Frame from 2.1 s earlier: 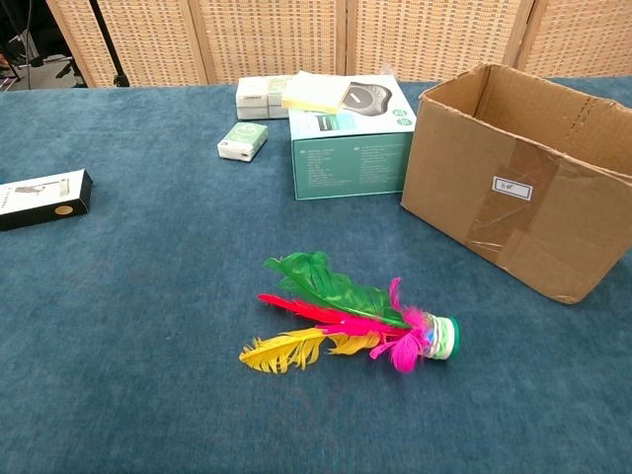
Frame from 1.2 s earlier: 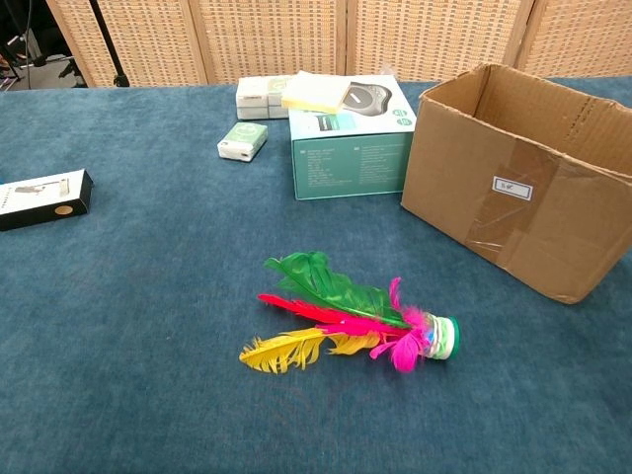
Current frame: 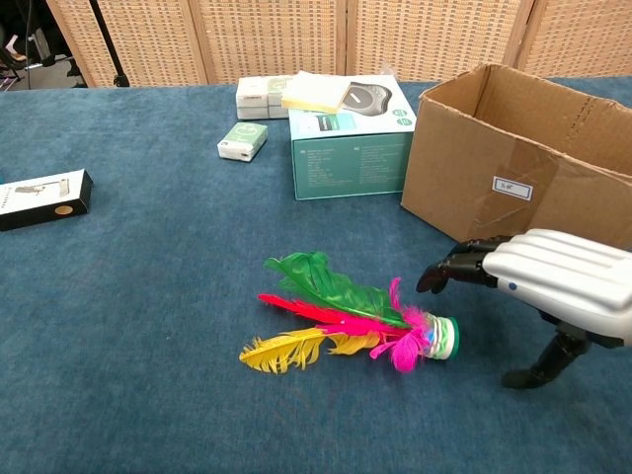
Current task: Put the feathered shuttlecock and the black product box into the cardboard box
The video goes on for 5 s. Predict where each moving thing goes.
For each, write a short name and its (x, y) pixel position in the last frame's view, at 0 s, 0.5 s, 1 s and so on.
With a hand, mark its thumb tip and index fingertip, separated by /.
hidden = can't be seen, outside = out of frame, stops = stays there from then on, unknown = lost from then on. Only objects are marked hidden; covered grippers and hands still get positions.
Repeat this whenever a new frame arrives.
colorful feathered shuttlecock: (354, 320) (357, 329) (365, 323) (367, 206) (399, 57) hidden (576, 115) (594, 180) stops
left robot hand: outside outside outside outside outside outside outside outside outside (0, 202)/(21, 111) (20, 210)/(36, 133)
right robot hand: (505, 380)/(419, 288) (470, 381)/(417, 314) (449, 351)/(420, 301) (452, 239)/(422, 186) (482, 97)/(460, 35) outside (630, 94)/(614, 47) outside outside outside outside

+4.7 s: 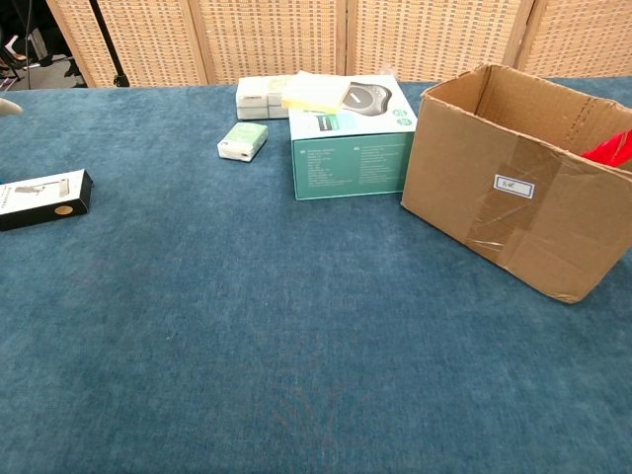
black and white product box: (41, 199) (42, 203) (57, 202) (132, 198) (213, 244) (257, 266) (264, 270) stops
left robot hand: (0, 202)/(21, 111) (33, 215)/(46, 148) (71, 224)/(81, 175) (135, 231)/(167, 169) (218, 279)/(247, 214) (256, 287)/(299, 186) (169, 216)/(217, 95) outside outside outside outside

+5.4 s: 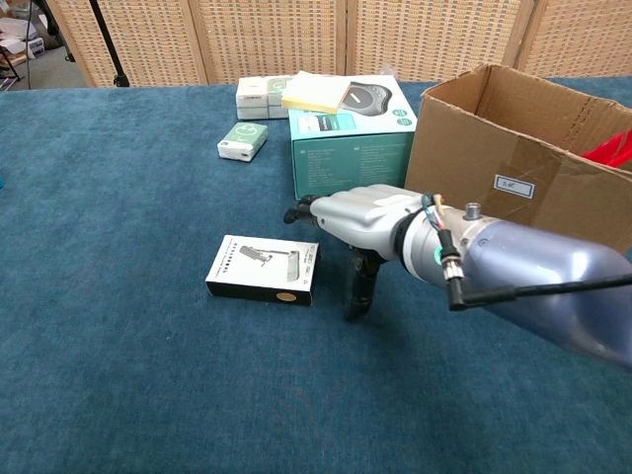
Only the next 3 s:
black and white product box: (264, 270) (262, 269) (234, 264) (223, 132) (381, 29) (492, 64) (515, 151)
right robot hand: (349, 317)/(286, 220) (314, 309)/(275, 236) (279, 302)/(251, 235) (281, 182)/(244, 96) (441, 71)/(411, 7) (540, 30)/(513, 0) (547, 3)/(513, 0)

